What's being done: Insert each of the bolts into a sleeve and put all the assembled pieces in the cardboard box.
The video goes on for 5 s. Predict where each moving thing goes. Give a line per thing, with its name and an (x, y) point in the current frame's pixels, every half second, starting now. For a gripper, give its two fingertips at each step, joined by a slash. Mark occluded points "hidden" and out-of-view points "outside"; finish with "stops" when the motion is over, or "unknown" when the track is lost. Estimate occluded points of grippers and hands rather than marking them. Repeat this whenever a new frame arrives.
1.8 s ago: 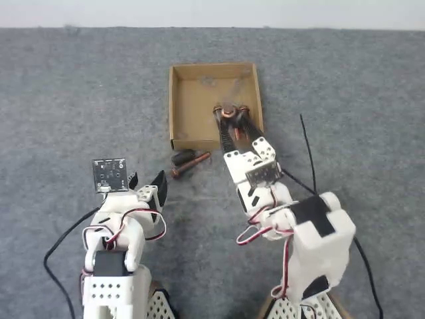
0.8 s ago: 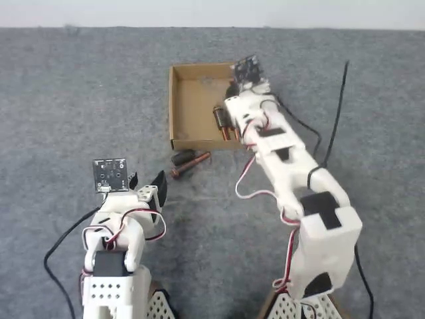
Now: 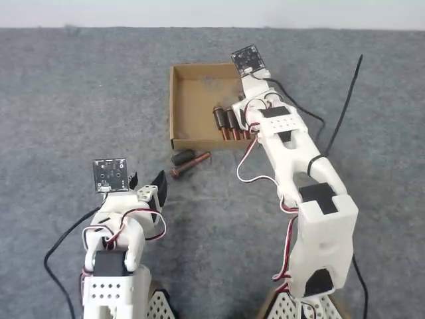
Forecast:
left gripper: (135, 172)/(163, 171) (127, 173)/(155, 170) (119, 174)/(146, 169) (111, 176)/(136, 170) (102, 183)/(121, 177) (95, 181)/(104, 178) (95, 181)/(105, 179) (88, 181)/(98, 177) (75, 179)/(85, 174) (64, 177)/(74, 171) (64, 177)/(74, 171)
right gripper: (243, 108)/(256, 104) (240, 115)/(252, 108) (238, 123)/(249, 113) (229, 134)/(239, 122) (196, 163)/(204, 149) (187, 178)/(191, 162) (185, 176)/(189, 159) (185, 179)/(189, 162) (185, 174)/(187, 157) (183, 169)/(186, 152) (180, 165)/(182, 148)

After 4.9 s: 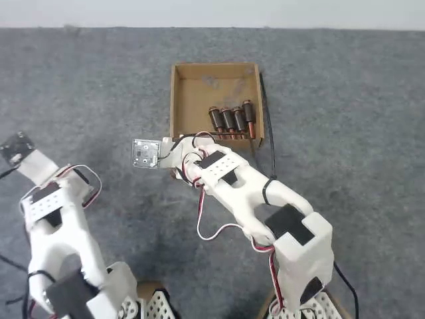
left gripper: (64, 177)/(74, 171) (64, 177)/(74, 171) (64, 177)/(74, 171) (65, 176)/(75, 171) (68, 176)/(78, 170) (72, 175)/(83, 169) (76, 174)/(88, 168) (106, 164)/(120, 161) (148, 159)/(166, 162) (169, 163)/(188, 169) (173, 168)/(195, 171)
right gripper: (181, 166)/(183, 150) (178, 159)/(180, 144) (176, 152)/(177, 139) (190, 136)/(196, 126) (219, 136)/(228, 128) (253, 148)/(264, 141) (288, 160)/(300, 155) (308, 166)/(320, 162) (311, 167)/(323, 163) stops

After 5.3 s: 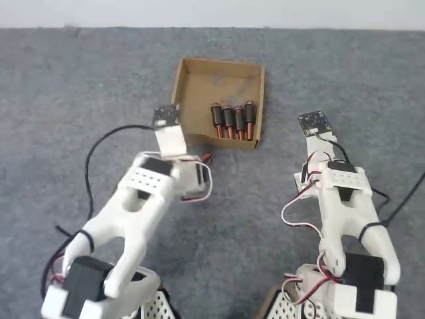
copper bolt: (191, 167) (191, 167) (189, 164) (187, 154) (187, 154) (187, 154) (183, 159) (178, 164) (174, 170) (170, 176) (169, 178)
left gripper: (174, 171)/(197, 167) (173, 173)/(195, 164) (173, 169)/(187, 163) (158, 155)/(169, 150) (163, 155)/(174, 149) (168, 156)/(180, 149) (167, 157)/(179, 150) (165, 158)/(176, 152) (163, 159)/(174, 154) (161, 162)/(173, 159) (161, 163)/(173, 162)

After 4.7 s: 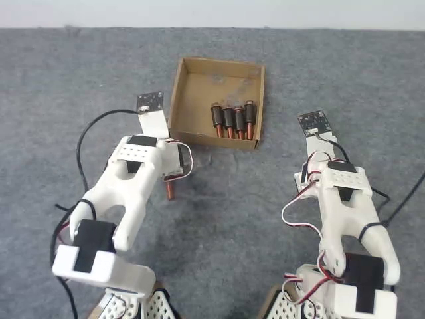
black sleeve: hidden hidden hidden hidden hidden hidden (246, 94) (239, 104) (233, 130) (235, 151) (235, 158)
right gripper: (311, 167)/(323, 163) (311, 167)/(323, 163) (311, 167)/(323, 163) (311, 167)/(323, 163) (282, 141)/(294, 136) (262, 123)/(274, 118) (244, 103)/(257, 99) (232, 104)/(246, 101) (226, 129)/(240, 126) (228, 150)/(242, 147) (227, 157)/(242, 154)

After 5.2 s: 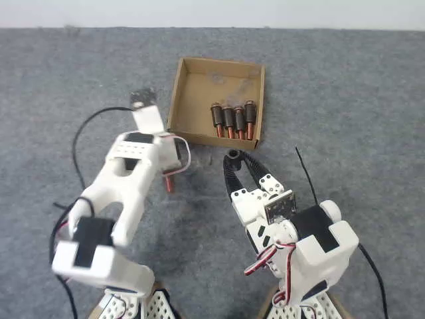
copper bolt: (167, 170) (178, 130) (191, 99) (206, 113) (214, 133) (222, 146) (222, 144) (222, 140) (218, 136) (217, 135) (222, 138)
left gripper: (159, 156)/(169, 155) (170, 117)/(181, 117) (183, 87)/(195, 87) (197, 101)/(210, 101) (203, 122)/(216, 123) (210, 135)/(223, 137) (211, 132)/(225, 134) (211, 127)/(224, 130) (207, 123)/(220, 126) (207, 122)/(220, 125) (212, 126)/(225, 129)

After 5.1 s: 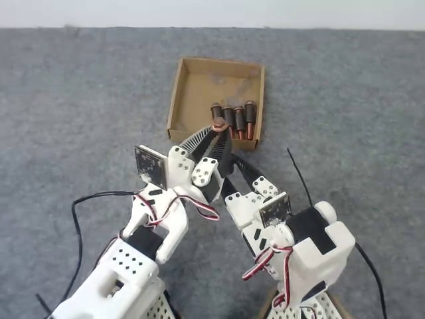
copper bolt: (223, 139) (219, 134) (219, 131) (223, 135) (224, 137) (226, 141) (229, 145) (231, 148) (232, 153) (234, 154) (236, 155)
black sleeve: (226, 163) (226, 163) (226, 163) (226, 163) (229, 162) (229, 162) (231, 162) (233, 161) (234, 160) (235, 159) (237, 158)
left gripper: (213, 127)/(226, 130) (208, 122)/(221, 124) (208, 119)/(222, 121) (213, 123)/(226, 125) (214, 125)/(227, 128) (216, 130)/(229, 132) (220, 134)/(232, 137) (222, 137)/(234, 140) (224, 141)/(238, 146) (224, 140)/(241, 147) (223, 139)/(244, 149)
right gripper: (218, 161)/(234, 157) (218, 161)/(234, 157) (218, 161)/(234, 157) (218, 161)/(234, 157) (221, 161)/(236, 156) (221, 160)/(237, 156) (223, 160)/(238, 156) (225, 159)/(241, 155) (226, 159)/(242, 155) (228, 158)/(243, 154) (229, 157)/(245, 153)

